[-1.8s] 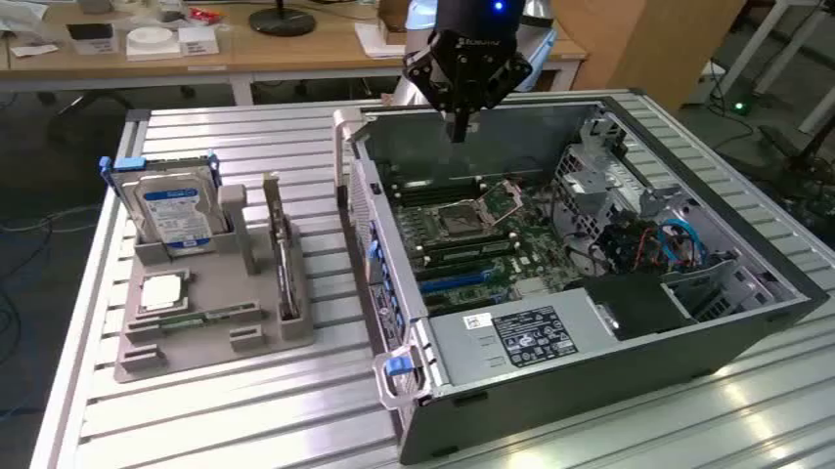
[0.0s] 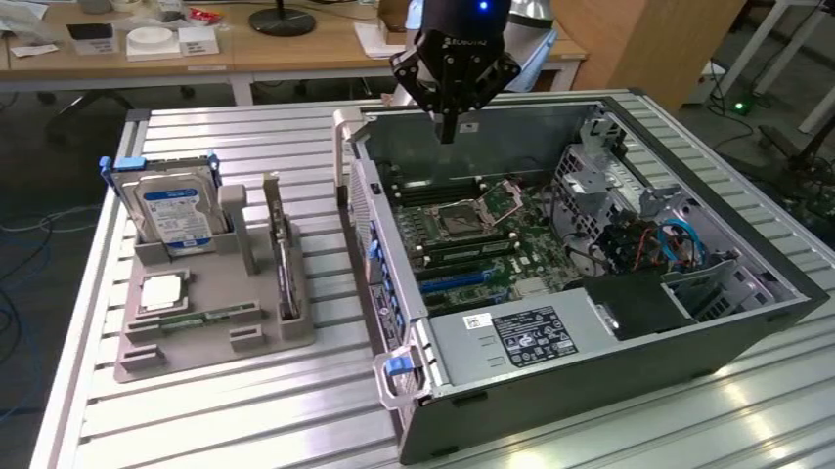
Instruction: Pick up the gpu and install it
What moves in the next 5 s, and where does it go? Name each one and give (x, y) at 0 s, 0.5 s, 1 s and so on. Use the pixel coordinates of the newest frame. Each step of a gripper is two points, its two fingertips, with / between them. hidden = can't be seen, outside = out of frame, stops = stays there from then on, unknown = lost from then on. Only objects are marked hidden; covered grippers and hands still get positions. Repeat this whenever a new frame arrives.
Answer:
gripper: (444, 139)/(443, 139) (439, 140)/(438, 140) (434, 140)/(433, 140) (429, 141)/(429, 141) (424, 141)/(424, 141) (420, 141)/(419, 141) (415, 142)/(414, 142) (409, 142)/(409, 142) (402, 143)/(401, 143) (397, 143)/(397, 143) (393, 144)/(393, 144)

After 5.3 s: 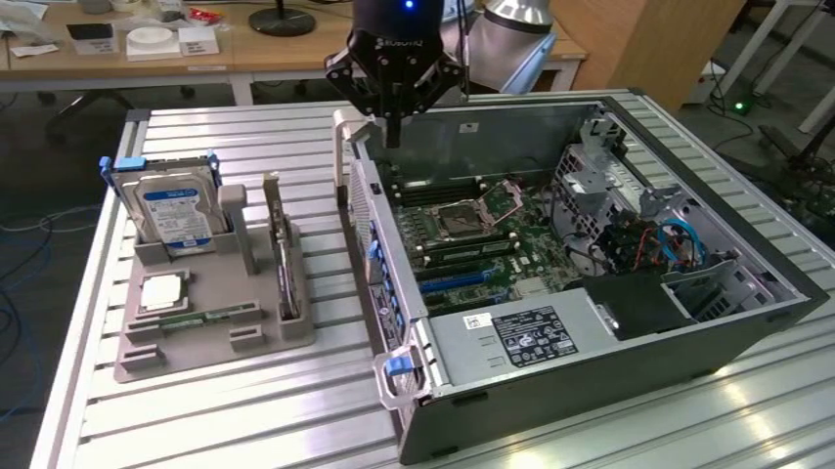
gripper: (390, 144)/(390, 144) (386, 144)/(386, 144) (382, 145)/(382, 145) (378, 145)/(377, 145) (372, 146)/(372, 146) (366, 146)/(365, 146) (360, 147)/(360, 147) (356, 147)/(355, 147) (350, 148)/(349, 148) (344, 148)/(344, 148) (339, 149)/(338, 149)

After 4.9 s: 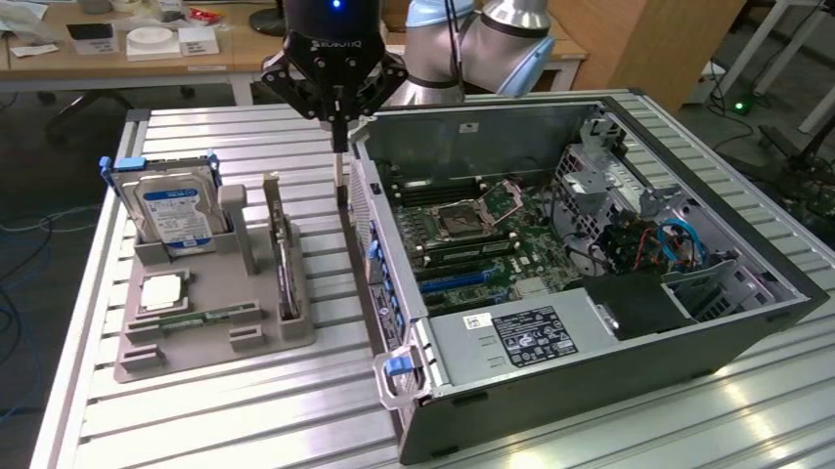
gripper: (340, 148)/(340, 149) (335, 149)/(334, 149) (329, 150)/(328, 150) (323, 150)/(323, 150) (318, 151)/(318, 151) (313, 151)/(313, 151) (308, 152)/(307, 152) (303, 152)/(302, 152) (297, 153)/(297, 153) (292, 153)/(291, 153) (286, 154)/(285, 154)

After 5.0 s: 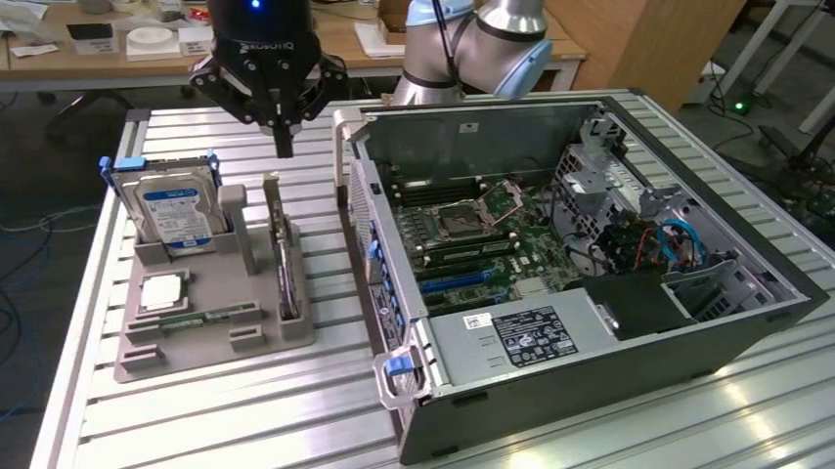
gripper: (286, 154)/(285, 154) (280, 154)/(279, 154) (274, 155)/(274, 155) (269, 155)/(268, 155) (262, 156)/(261, 156) (261, 156)/(260, 156) (258, 156)/(257, 156) (258, 156)/(257, 156) (260, 156)/(253, 157) (270, 156)/(242, 157) (278, 154)/(232, 156)

